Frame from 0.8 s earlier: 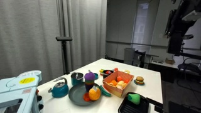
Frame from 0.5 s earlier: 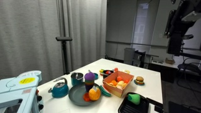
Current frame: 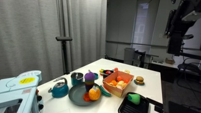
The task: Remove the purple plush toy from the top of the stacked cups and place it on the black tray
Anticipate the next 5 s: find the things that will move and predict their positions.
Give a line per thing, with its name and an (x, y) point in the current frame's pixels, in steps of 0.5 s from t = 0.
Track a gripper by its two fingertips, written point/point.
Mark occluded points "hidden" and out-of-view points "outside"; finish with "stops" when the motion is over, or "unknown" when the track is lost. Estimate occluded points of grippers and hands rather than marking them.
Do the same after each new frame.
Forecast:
gripper: (174, 54)/outside (164, 54)/(183, 54) (138, 53)/(135, 56) (127, 55)/(120, 58) (125, 54)/(116, 56) (120, 56)/(111, 59) (115, 58)/(104, 60) (111, 61)/(100, 63) (108, 63)/(98, 66) (104, 63)/(95, 66) (96, 66)/(87, 70)

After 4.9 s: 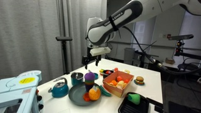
purple plush toy: (90, 77) (90, 77) (90, 77) (90, 77) (90, 77) (90, 76) (82, 74) (74, 74) (78, 86) (91, 90) (104, 89)
gripper: (97, 66)/(87, 69) (99, 71)/(91, 75) (98, 71)/(90, 76) (97, 71)/(88, 76) (95, 73)/(91, 76) (93, 74)/(92, 75) (88, 70)/(88, 71) (75, 70)/(75, 70) (82, 83)/(82, 83) (93, 86)/(93, 86) (107, 86)/(107, 86)

